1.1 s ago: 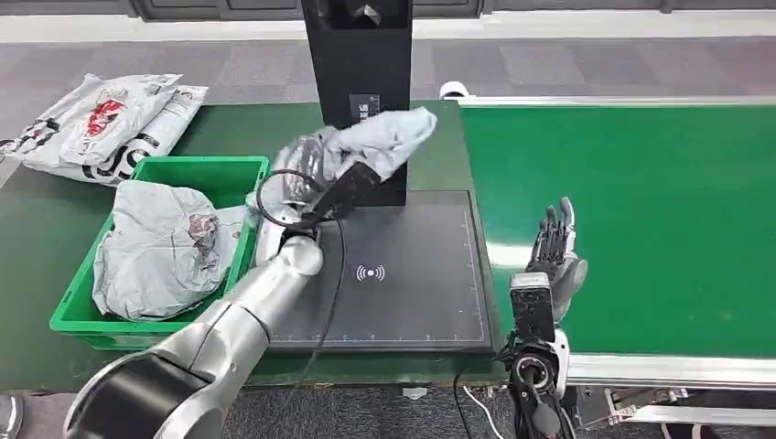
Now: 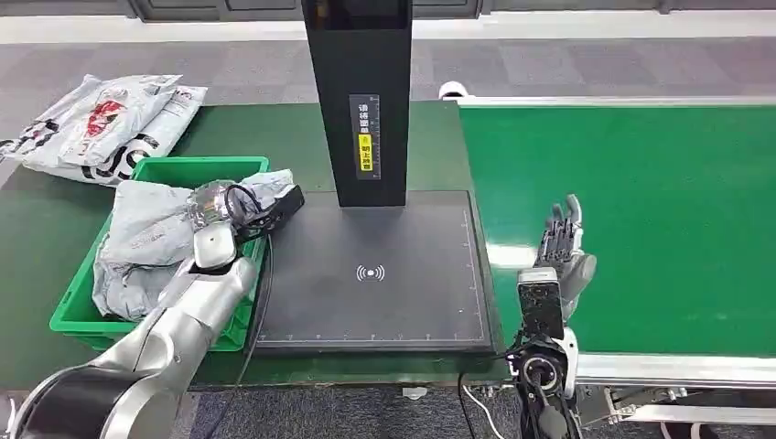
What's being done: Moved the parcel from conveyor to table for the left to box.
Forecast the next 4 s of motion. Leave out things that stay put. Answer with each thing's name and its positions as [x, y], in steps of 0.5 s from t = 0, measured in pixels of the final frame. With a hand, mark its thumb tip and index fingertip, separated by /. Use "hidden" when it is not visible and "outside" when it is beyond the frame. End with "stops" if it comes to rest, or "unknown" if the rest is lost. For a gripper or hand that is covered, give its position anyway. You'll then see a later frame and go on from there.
left robot hand: [262, 204]/[230, 194] [263, 199]/[230, 187] [271, 185]/[228, 157] [291, 170]/[245, 124] [298, 174]/[268, 141] [306, 177]/[290, 158] [345, 188]/[312, 151] [376, 197]/[330, 146] [377, 199]/[332, 149]
right robot hand: [592, 258]/[574, 195] [606, 258]/[589, 196] [634, 270]/[620, 202] [644, 273]/[635, 205] [591, 242]/[582, 188] [537, 211]/[530, 172] [524, 204]/[516, 163] [513, 199]/[505, 157] [512, 205]/[504, 160]

